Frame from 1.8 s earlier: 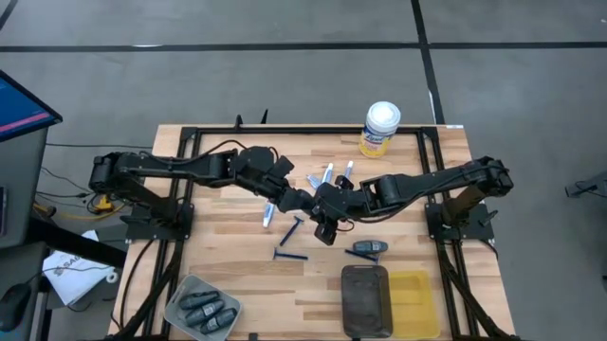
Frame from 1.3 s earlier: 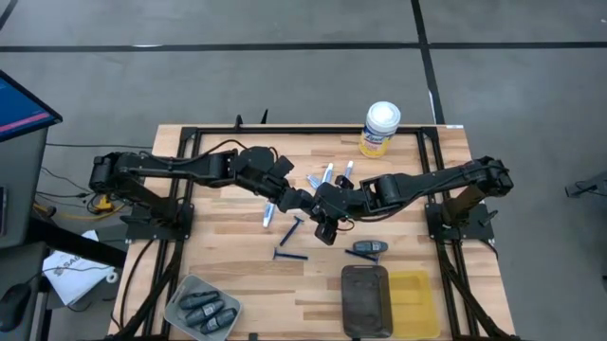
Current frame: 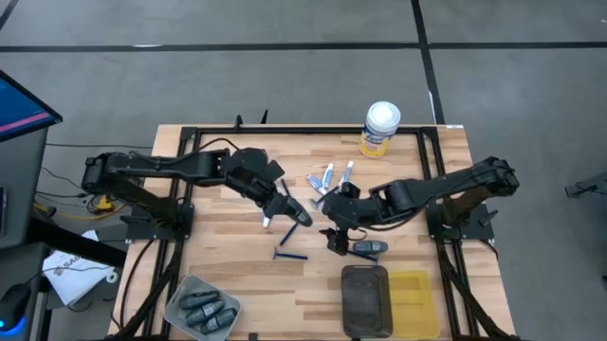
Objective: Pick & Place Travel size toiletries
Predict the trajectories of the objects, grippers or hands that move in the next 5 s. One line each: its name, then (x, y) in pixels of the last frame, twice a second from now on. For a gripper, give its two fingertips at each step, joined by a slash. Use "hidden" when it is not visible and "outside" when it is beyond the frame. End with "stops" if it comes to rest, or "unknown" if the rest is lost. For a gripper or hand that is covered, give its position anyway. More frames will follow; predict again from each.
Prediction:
dark gray deodorant bottle: (298, 213) (241, 254) (207, 296) (210, 306) (211, 308) (213, 307) (217, 304) stops
robot's left gripper: (292, 206)/(296, 212) (235, 248)/(240, 257) (205, 291)/(211, 302) (203, 300)/(209, 310) (202, 311)/(207, 321) (210, 302)/(215, 312) (210, 297)/(216, 306) (205, 298)/(215, 310) (206, 276)/(215, 283) (225, 231)/(230, 237) (225, 230)/(230, 236)
robot's right gripper: (321, 232)/(326, 212) (343, 236)/(349, 216) (342, 234)/(349, 215) (342, 234)/(349, 214) (342, 234)/(348, 214) (342, 232)/(348, 212) (342, 232)/(348, 212) (341, 229)/(347, 209) (356, 215)/(369, 200) (379, 238)/(389, 223) (386, 244)/(387, 225)

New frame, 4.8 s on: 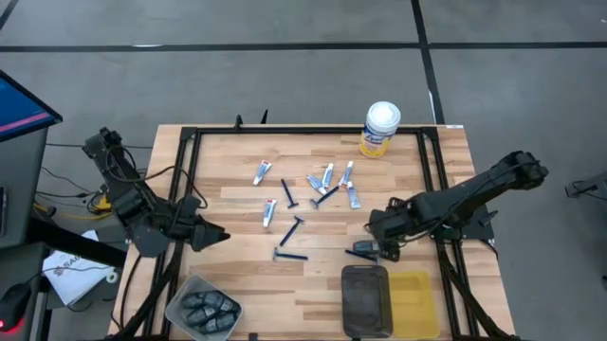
dark gray deodorant bottle: (370, 247) (370, 247) (369, 249) (366, 245) (347, 242) (311, 246) (289, 248) stops
robot's left gripper: (225, 230)/(230, 236) (226, 228)/(231, 234) (226, 227)/(231, 233) (226, 228)/(231, 233) (227, 225)/(231, 231) (228, 220)/(233, 226) (275, 217)/(278, 234) (293, 233)/(286, 251) (295, 237)/(289, 253) (296, 237)/(289, 254) (292, 240)/(284, 256)
robot's right gripper: (380, 244)/(383, 226) (382, 248)/(381, 230) (376, 254)/(373, 236) (377, 249)/(374, 236) (374, 238)/(374, 234) (359, 224)/(360, 217) (351, 226)/(351, 211) (356, 235)/(356, 221) stops

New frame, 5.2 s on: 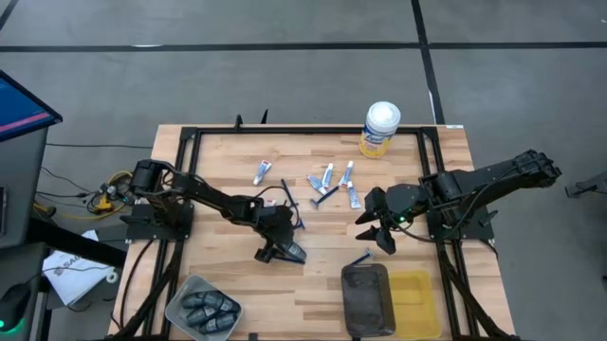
dark gray deodorant bottle: (290, 248) (291, 246) (292, 241) (255, 261) (200, 296) (189, 309) (189, 316) (190, 313) stops
robot's left gripper: (292, 240)/(285, 255) (292, 239)/(287, 250) (292, 235)/(289, 247) (253, 245)/(251, 257) (192, 290)/(189, 303) (177, 306)/(172, 321) (177, 305)/(171, 324) (196, 295)/(194, 314) (221, 268)/(222, 284) (226, 248)/(227, 262) (227, 247)/(227, 261)
robot's right gripper: (356, 238)/(356, 225) (356, 238)/(356, 225) (356, 238)/(356, 225) (356, 238)/(355, 225) (354, 236)/(354, 223) (352, 233)/(352, 220) (351, 229)/(352, 214) (372, 223)/(377, 210) (372, 228)/(383, 219) (365, 244)/(376, 235) (364, 250)/(373, 240)

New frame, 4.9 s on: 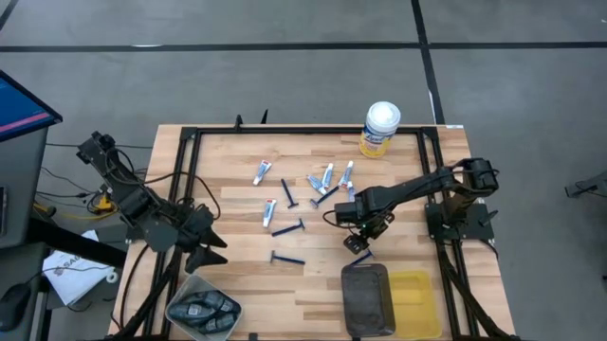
blue disposable razor: (358, 260) (358, 263) (358, 263) (358, 262) (358, 262) (357, 263) (357, 263) (356, 264) (353, 265) (348, 267) (348, 267)
robot's right gripper: (364, 249)/(373, 240) (366, 255)/(375, 246) (367, 248)/(370, 245) (345, 245)/(345, 240) (356, 252)/(356, 251) (369, 252)/(369, 252) (381, 253)/(381, 253) (378, 254)/(378, 254) (365, 253)/(365, 253) (348, 234)/(348, 234) (369, 245)/(369, 245)

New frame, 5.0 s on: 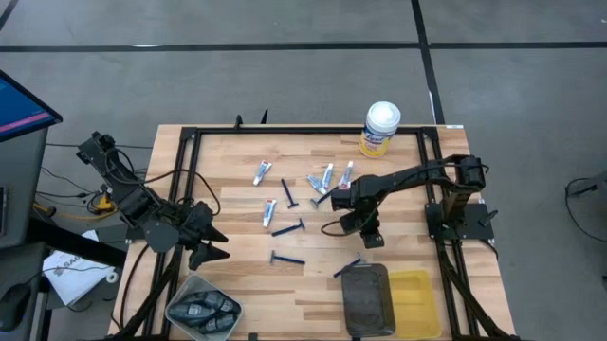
robot's left gripper: (228, 241)/(230, 255) (228, 241)/(230, 255) (228, 241)/(230, 255) (228, 241)/(230, 255) (235, 222)/(239, 236) (292, 215)/(292, 234) (324, 228)/(319, 245) (342, 238)/(334, 255) (347, 241)/(340, 257) stops
robot's right gripper: (369, 245)/(369, 245) (367, 251)/(367, 251) (365, 253)/(365, 253) (349, 251)/(349, 251) (318, 215)/(318, 215) (346, 190)/(346, 190) (349, 209)/(349, 209) (344, 216)/(344, 216) stops

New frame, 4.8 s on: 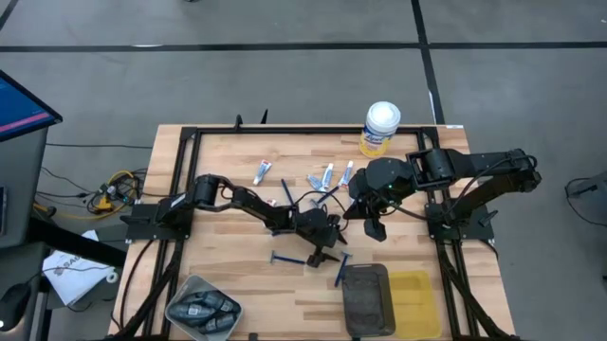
blue disposable razor: (341, 268) (341, 267) (338, 264) (335, 260) (330, 253) (320, 226) (310, 195) (308, 194) (309, 194) (310, 191) (313, 189)
robot's left gripper: (347, 244)/(340, 261) (346, 246)/(342, 255) (345, 247)/(344, 251) (344, 248)/(343, 249) (333, 237)/(333, 239) (321, 209)/(321, 211) (302, 173)/(303, 175) (301, 177)/(302, 178) (302, 173)/(303, 175) (303, 174)/(303, 176) (303, 174)/(305, 181)
robot's right gripper: (344, 218)/(344, 218) (344, 218)/(344, 218) (344, 218)/(344, 218) (344, 218)/(344, 218) (341, 217)/(341, 217) (340, 206)/(340, 205) (316, 205)/(324, 197) (304, 199)/(312, 192) (305, 197)/(312, 191) (307, 192)/(309, 190) (305, 191)/(306, 190)

